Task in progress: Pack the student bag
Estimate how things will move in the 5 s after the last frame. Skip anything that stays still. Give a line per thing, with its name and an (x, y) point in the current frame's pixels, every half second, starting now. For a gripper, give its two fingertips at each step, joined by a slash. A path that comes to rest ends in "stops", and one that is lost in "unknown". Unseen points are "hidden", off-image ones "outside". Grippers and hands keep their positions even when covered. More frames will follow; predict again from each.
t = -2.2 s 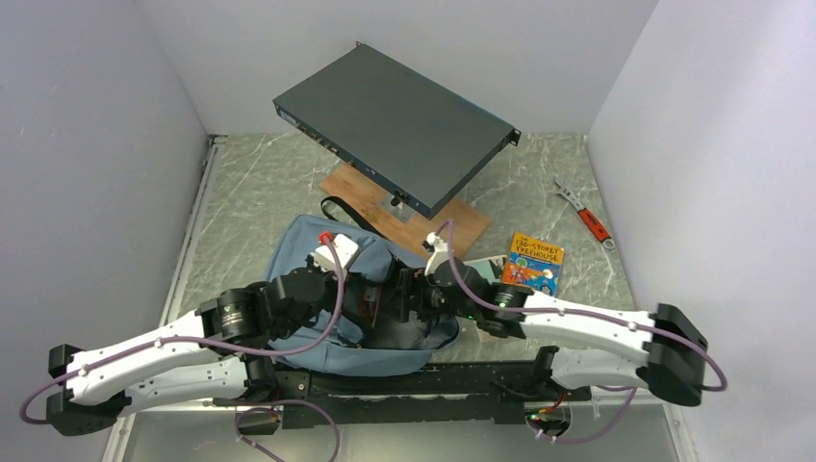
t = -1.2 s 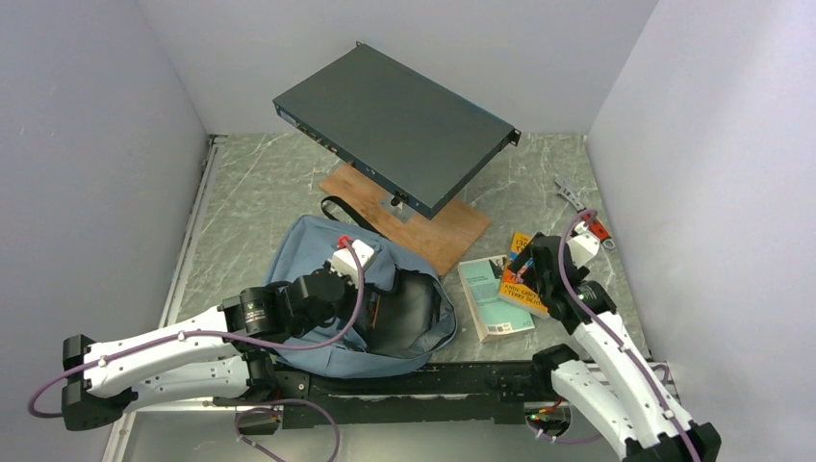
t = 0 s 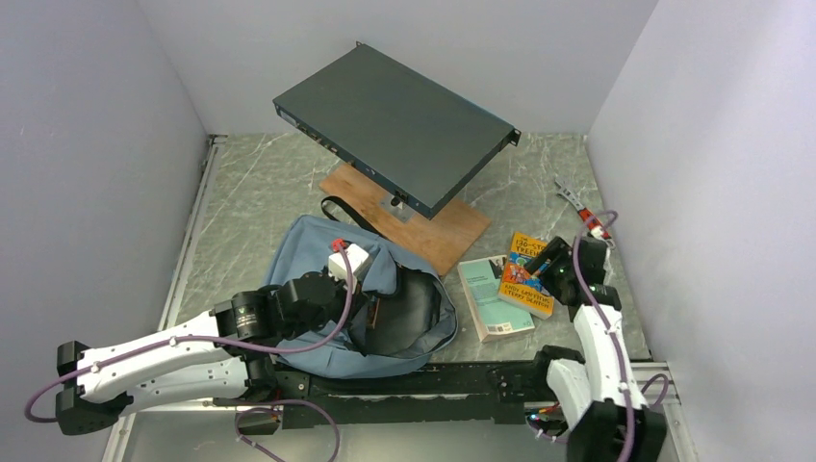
orange Treehouse book: (530, 274) (530, 274) (530, 274) (530, 274) (530, 274) (530, 274) (532, 274) (533, 275) (532, 278) (519, 279) (489, 268)
robot's left gripper: (369, 297)/(369, 297) (359, 295)/(359, 295) (354, 296)/(354, 296) (352, 296)/(352, 296) (353, 297)/(353, 297) (353, 297)/(353, 297) (353, 297)/(353, 297) (351, 297)/(351, 297) (353, 297)/(353, 297) (366, 298)/(366, 298) (399, 279)/(428, 299)
robot's right gripper: (528, 265)/(548, 284) (498, 277)/(531, 290) (499, 295)/(531, 299) (492, 297)/(522, 299) (491, 294)/(518, 295) (493, 291)/(518, 291) (497, 292)/(520, 293) (509, 296)/(522, 295) (511, 296)/(513, 296) (502, 309)/(505, 309) (479, 302)/(482, 302)

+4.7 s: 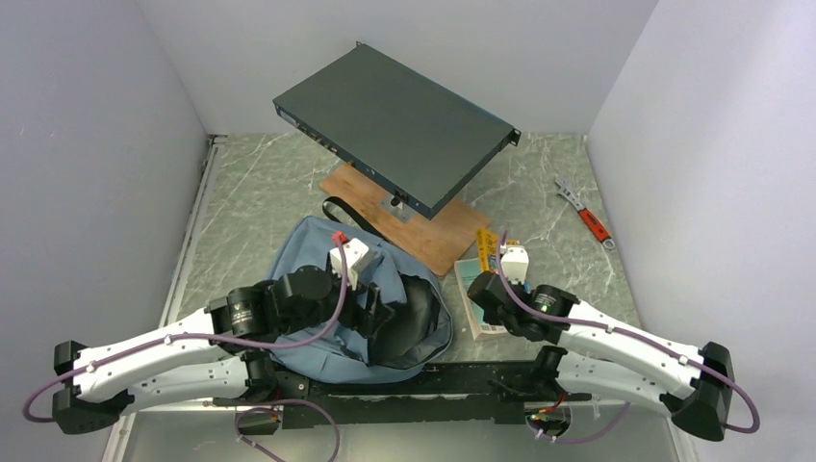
orange Treehouse book: (501, 272) (477, 264) (462, 265) (442, 272) (421, 279) (410, 306) (400, 333) (388, 336) (386, 336) (433, 327) (495, 290)
robot's left gripper: (367, 289)/(393, 311) (417, 293)/(450, 299) (429, 295)/(465, 284) (421, 293)/(443, 283) (417, 286)/(419, 284) (396, 295)/(400, 296) (384, 330)/(385, 336) (373, 327)/(373, 333) (368, 322)/(369, 328) (346, 262)/(374, 291) (385, 311)/(407, 343)
robot's right gripper: (490, 306)/(493, 306) (474, 302)/(478, 302) (468, 306)/(471, 305) (458, 315)/(461, 313) (433, 326)/(435, 323) (416, 329)/(444, 305) (415, 294)/(439, 264) (417, 335)/(416, 305) (405, 328)/(405, 324) (449, 321)/(452, 317) (521, 284)/(528, 283)

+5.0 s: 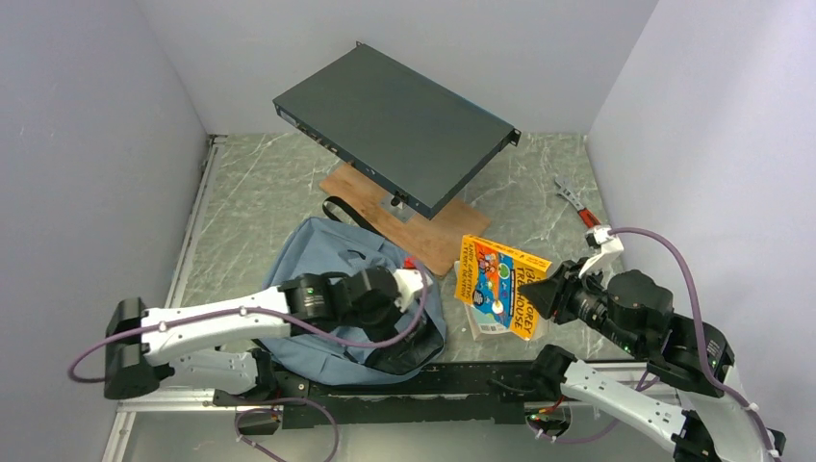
orange Treehouse book: (501, 286) (499, 296) (483, 305) (445, 320) (401, 321) (390, 303) (368, 309) (371, 318) hidden hidden hidden
robot's left gripper: (388, 315)/(410, 347) (402, 311)/(415, 333) (400, 316)/(400, 317) (360, 276)/(360, 276) (366, 286)/(366, 286) (376, 293)/(376, 293) (374, 293)/(374, 293) (374, 293)/(374, 293) (374, 293)/(374, 293) (372, 295)/(372, 295) (383, 308)/(383, 308)
robot's right gripper: (522, 285)/(529, 284) (518, 294)/(525, 293) (514, 298)/(520, 297) (465, 314)/(470, 315) (425, 315)/(428, 320) (408, 292)/(410, 297) (375, 293)/(391, 306) (389, 316)/(406, 322) (368, 308)/(370, 309) (382, 299)/(395, 302) (466, 275)/(493, 285)

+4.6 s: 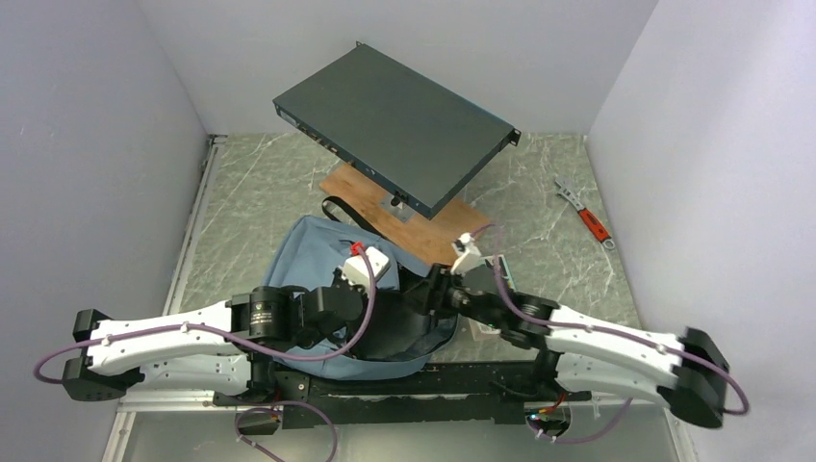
robot's left gripper: (374, 296)/(374, 296) (385, 312)/(385, 312) (379, 308)/(399, 330) (449, 290)/(476, 313) (452, 306)/(484, 314) (455, 305)/(480, 303) (465, 310)/(481, 308) (469, 303)/(469, 303) (459, 297)/(459, 297) (456, 293)/(456, 293) (446, 291)/(446, 291)
robot's right gripper: (400, 297)/(414, 298) (485, 271)/(512, 284) (481, 278)/(516, 291) (506, 264)/(536, 285) (512, 266)/(541, 287) (506, 273)/(534, 292) (500, 281)/(524, 297) (490, 282)/(513, 297) (488, 280)/(516, 299) (483, 284)/(507, 303) (475, 278)/(486, 294)

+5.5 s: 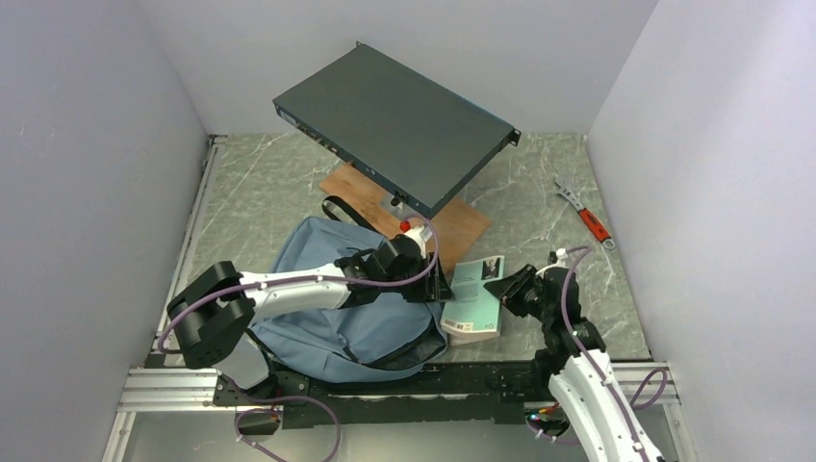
teal and yellow paperback book: (474, 297) (492, 282) (486, 277) (489, 272) (484, 264) (423, 233) (424, 249) (425, 263) (428, 270) (428, 266) (440, 271)
robot's left gripper: (439, 298)/(454, 297) (456, 298)/(478, 331) (502, 283)/(518, 327) (483, 274)/(498, 306) (463, 282)/(468, 290) (397, 254)/(403, 261) (398, 261)/(399, 266) (399, 284)/(396, 290) (401, 288)/(398, 293) (402, 281)/(401, 287) (380, 249)/(396, 269)
robot's right gripper: (488, 285)/(491, 289) (509, 266)/(514, 270) (503, 265)/(507, 271) (508, 260)/(511, 265) (497, 252)/(507, 263) (480, 252)/(499, 241) (469, 271)/(469, 251) (473, 264)/(472, 242) (477, 276)/(468, 249) (439, 293)/(431, 279) (442, 284)/(444, 283)

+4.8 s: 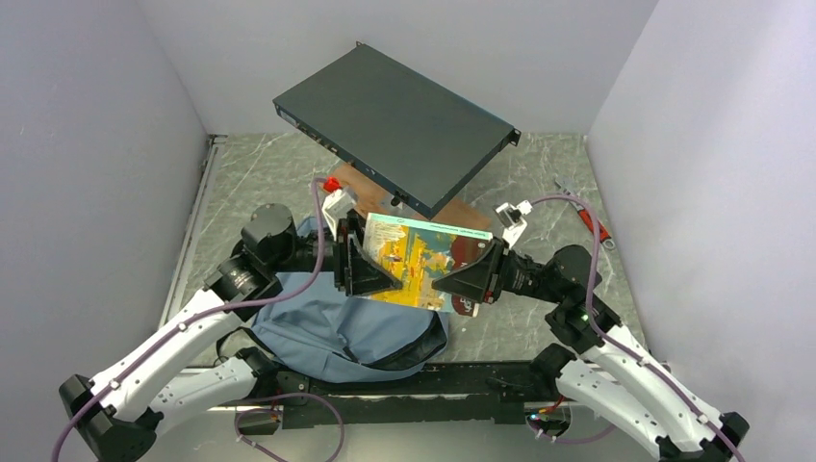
teal and yellow paperback book: (426, 264) (472, 287) (491, 297) (487, 307) (452, 315) (435, 318) (408, 306) (382, 304) hidden hidden hidden
robot's left gripper: (398, 269)/(400, 282) (379, 275)/(403, 302) (408, 329)/(422, 355) (387, 305)/(387, 305) (352, 279)/(352, 279) (354, 278)/(354, 278) (372, 293)/(372, 293) (382, 299)/(382, 299) (373, 296)/(373, 296) stops
robot's right gripper: (433, 281)/(433, 278) (476, 301)/(480, 300) (493, 309)/(498, 309) (490, 318)/(496, 319) (442, 326)/(445, 328) (443, 328)/(447, 331) (413, 300)/(416, 305) (385, 305)/(388, 309) (365, 305)/(371, 309) (378, 308)/(396, 314) (362, 303)/(381, 307)

